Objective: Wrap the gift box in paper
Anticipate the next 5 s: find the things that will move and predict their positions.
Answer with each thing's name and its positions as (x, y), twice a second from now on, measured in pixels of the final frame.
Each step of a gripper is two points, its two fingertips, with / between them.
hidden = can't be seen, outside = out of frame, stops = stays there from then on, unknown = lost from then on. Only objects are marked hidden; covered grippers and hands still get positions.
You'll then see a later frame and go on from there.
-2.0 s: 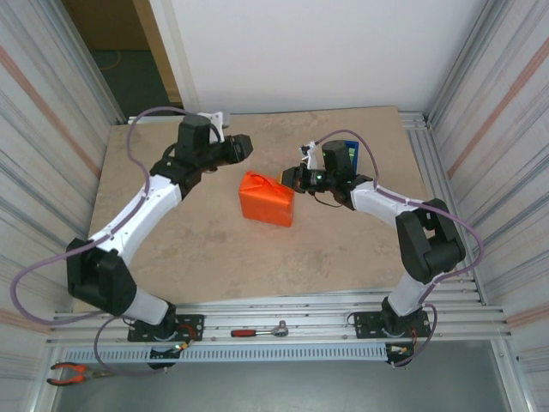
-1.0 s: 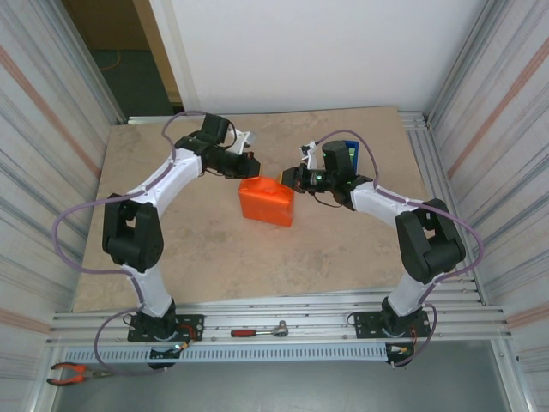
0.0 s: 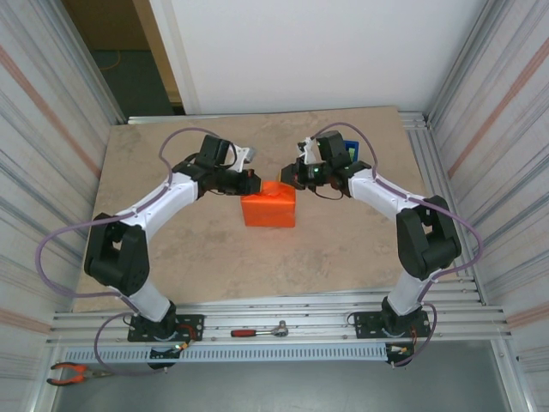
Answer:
robot's left gripper: (262, 187)/(262, 187) (262, 186)/(263, 186) (247, 161)/(249, 161) (251, 171)/(252, 171) (254, 178)/(254, 178) (259, 175)/(259, 175) (260, 193)/(260, 193) stops
robot's right gripper: (277, 179)/(277, 179) (269, 193)/(269, 193) (270, 194)/(270, 194) (269, 194)/(270, 194) (269, 194)/(270, 194) (270, 194)/(270, 194) (270, 194)/(270, 194) (316, 135)/(324, 142) (358, 157)/(363, 167) (351, 161)/(355, 168) (348, 163)/(351, 167)

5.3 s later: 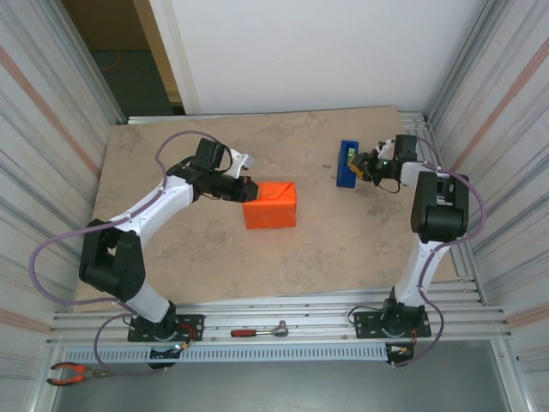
piece of clear tape: (349, 165) (349, 165) (350, 161) (350, 174) (347, 181) (341, 187) (305, 184) (272, 185) (266, 192) stops
robot's right gripper: (348, 163)/(351, 168) (351, 167)/(351, 167) (352, 162)/(352, 162) (352, 179)/(352, 179) (349, 182)/(349, 183) (342, 187)/(342, 187) (322, 169)/(322, 169) (273, 187)/(273, 187) (268, 194)/(268, 194) (271, 195)/(271, 196) (271, 197)/(272, 197)

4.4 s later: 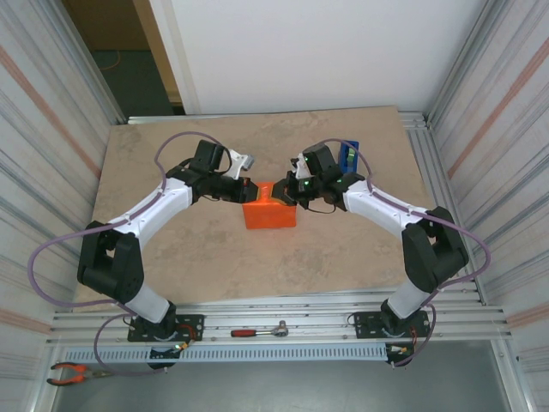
robot's left gripper: (260, 196)/(260, 196) (260, 195)/(260, 195) (268, 183)/(268, 183) (271, 185)/(271, 185) (271, 184)/(271, 184) (264, 197)/(265, 197) stops

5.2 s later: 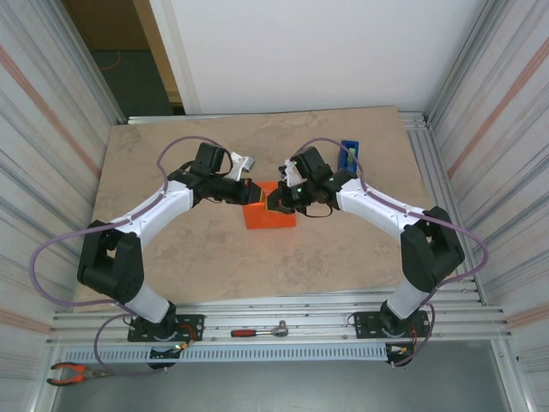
orange paper-wrapped gift box: (269, 205) (269, 205) (269, 205) (269, 205) (269, 203) (269, 202) (268, 201) (267, 201) (262, 176) (261, 171) (261, 171)
robot's left gripper: (264, 197)/(264, 197) (264, 196)/(264, 196) (264, 196)/(264, 196) (264, 197)/(264, 197) (264, 196)/(264, 196) (263, 196)/(265, 196) (232, 170)/(246, 166) (197, 223)/(218, 211) (194, 216)/(216, 206) (163, 184)/(194, 182) (161, 192)/(190, 192)
robot's right gripper: (266, 207)/(267, 207) (267, 206)/(267, 206) (282, 208)/(283, 208) (273, 208)/(273, 208) (269, 206)/(269, 206) (279, 208)/(279, 208) (283, 218)/(284, 218) (263, 211)/(263, 211) (262, 147)/(273, 153) (352, 160)/(378, 170) (376, 199)/(403, 206)

